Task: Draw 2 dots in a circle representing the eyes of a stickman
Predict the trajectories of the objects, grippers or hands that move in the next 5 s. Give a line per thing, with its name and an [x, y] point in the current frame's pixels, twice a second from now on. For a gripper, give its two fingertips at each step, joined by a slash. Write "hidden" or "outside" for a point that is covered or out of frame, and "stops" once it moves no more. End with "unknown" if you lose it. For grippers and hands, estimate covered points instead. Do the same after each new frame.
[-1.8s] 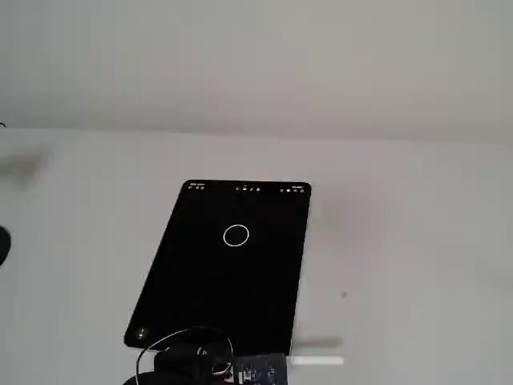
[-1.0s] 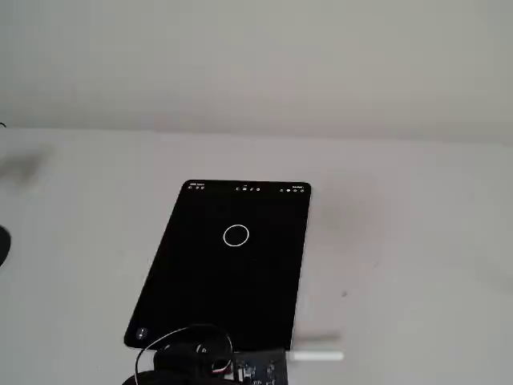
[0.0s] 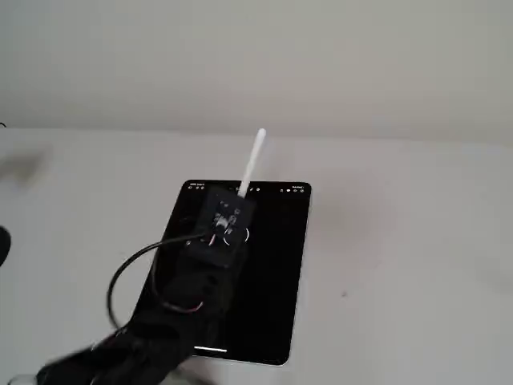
white stylus: [245, 184] [242, 180] [239, 179] [236, 180] [234, 182] [233, 184] [230, 186] [229, 185] [237, 177] [240, 172] [238, 176]
black robot gripper: [230, 217]/[240, 220] [228, 213]/[238, 216] [227, 213]/[236, 215] [227, 214]/[237, 215] [227, 217]/[238, 217] [228, 218]/[238, 219] [226, 220]/[237, 219] [226, 219]/[236, 219] [228, 211]/[238, 213] [230, 207]/[240, 209] [233, 211]/[243, 211]

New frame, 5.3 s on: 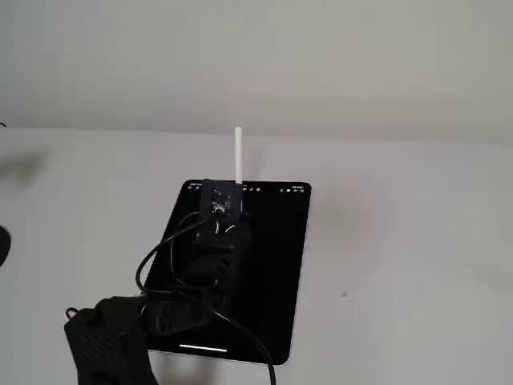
white stylus: [239, 181] [238, 182] [238, 182] [239, 182] [241, 182] [247, 181] [249, 178] [249, 177] [248, 176] [249, 191] [259, 272]
black robot gripper: [234, 216]/[244, 216] [235, 217]/[245, 217] [235, 217]/[245, 217] [235, 217]/[246, 217] [236, 217]/[247, 217] [239, 215]/[249, 216] [236, 210]/[246, 213] [228, 200]/[236, 205] [220, 190]/[225, 198] [215, 197]/[218, 207] [225, 273]/[227, 284]

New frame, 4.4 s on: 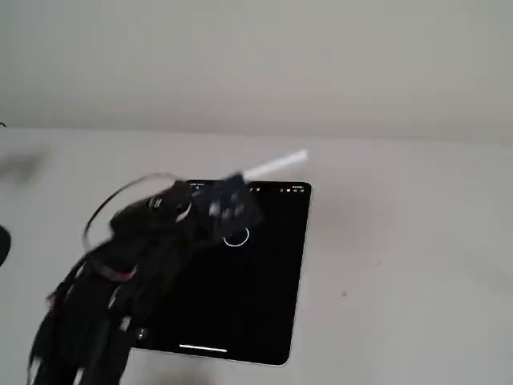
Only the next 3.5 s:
white stylus: [248, 175] [257, 256] [266, 337] [268, 354] stops
black robot gripper: [213, 181]/[216, 192] [223, 258]/[226, 268] [234, 334]/[235, 345] [236, 351]/[237, 362] stops

